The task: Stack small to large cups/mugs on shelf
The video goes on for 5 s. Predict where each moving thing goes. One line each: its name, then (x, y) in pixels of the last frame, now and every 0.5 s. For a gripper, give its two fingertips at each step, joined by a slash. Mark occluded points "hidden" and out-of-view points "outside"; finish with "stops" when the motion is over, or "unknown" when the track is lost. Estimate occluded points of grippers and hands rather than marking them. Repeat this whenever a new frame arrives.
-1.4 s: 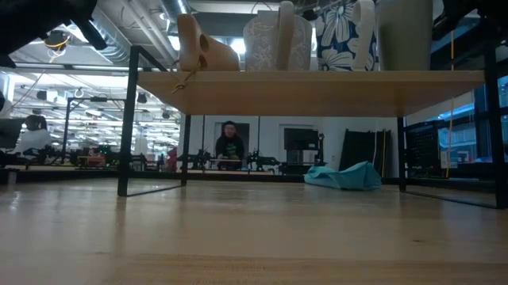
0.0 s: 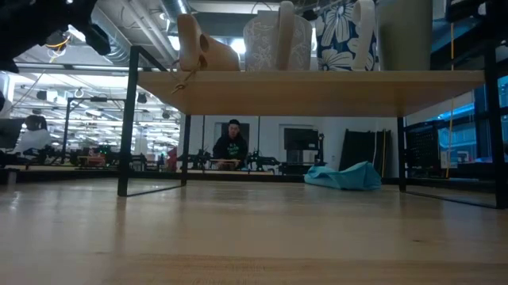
left gripper: (109, 52)/(102, 55) (109, 59)/(103, 61) (110, 66)/(103, 67) (110, 68)/(104, 70) (110, 69)/(104, 71) (110, 70)/(104, 71) (110, 73)/(103, 74) (107, 87)/(100, 88) (105, 97)/(98, 98) stops
right gripper: (446, 18)/(452, 21) (441, 31)/(448, 35) (436, 44)/(443, 48) (433, 56)/(440, 61) (437, 68)/(443, 72) (447, 77)/(454, 81) (459, 92)/(465, 95) (464, 99)/(470, 102) stops

